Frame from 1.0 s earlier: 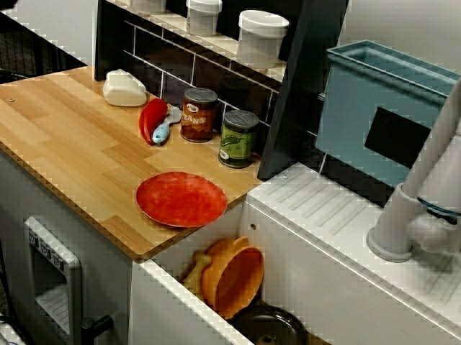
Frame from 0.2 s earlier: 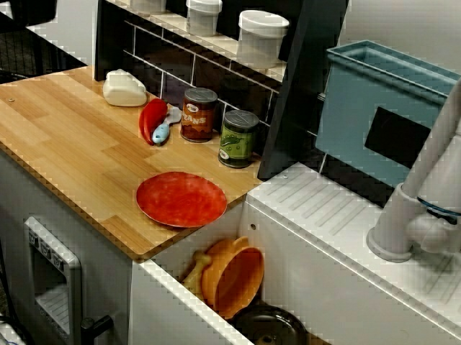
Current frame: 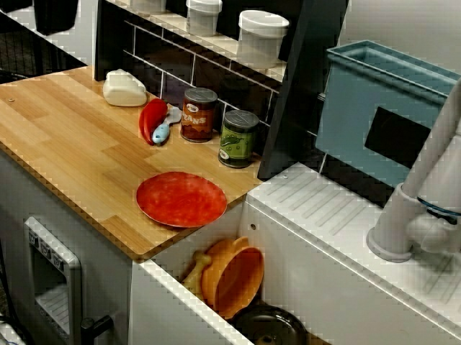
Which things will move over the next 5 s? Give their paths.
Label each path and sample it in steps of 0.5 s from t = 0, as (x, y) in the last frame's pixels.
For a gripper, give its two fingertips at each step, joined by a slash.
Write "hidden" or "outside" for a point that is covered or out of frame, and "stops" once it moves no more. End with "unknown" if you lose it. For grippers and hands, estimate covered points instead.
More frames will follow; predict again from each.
black robot gripper: (6, 11)/(45, 34) (44, 17)/(81, 39) (69, 22)/(107, 41) (77, 27)/(113, 46) (84, 32)/(120, 50) (89, 42)/(124, 59) (80, 69)/(116, 86) (69, 94)/(105, 111) (73, 107)/(107, 125) (81, 115)/(114, 134) (81, 115)/(114, 134)

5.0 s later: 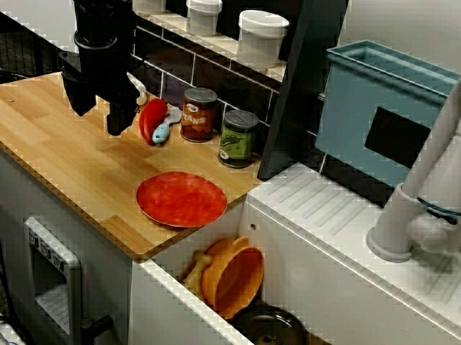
red plate: (181, 199) (181, 199) (181, 199) (181, 199) (181, 199) (181, 199) (183, 200) (187, 202) (193, 199) (200, 195) (207, 190)
black robot gripper: (81, 115)/(114, 134) (85, 154)/(117, 177) (99, 150)/(128, 173) (115, 136)/(142, 160) (115, 131)/(142, 156) (110, 135)/(137, 161) (111, 144)/(138, 170) (120, 153)/(146, 179) (121, 161)/(147, 187) (119, 168)/(146, 195) (117, 175)/(145, 203)

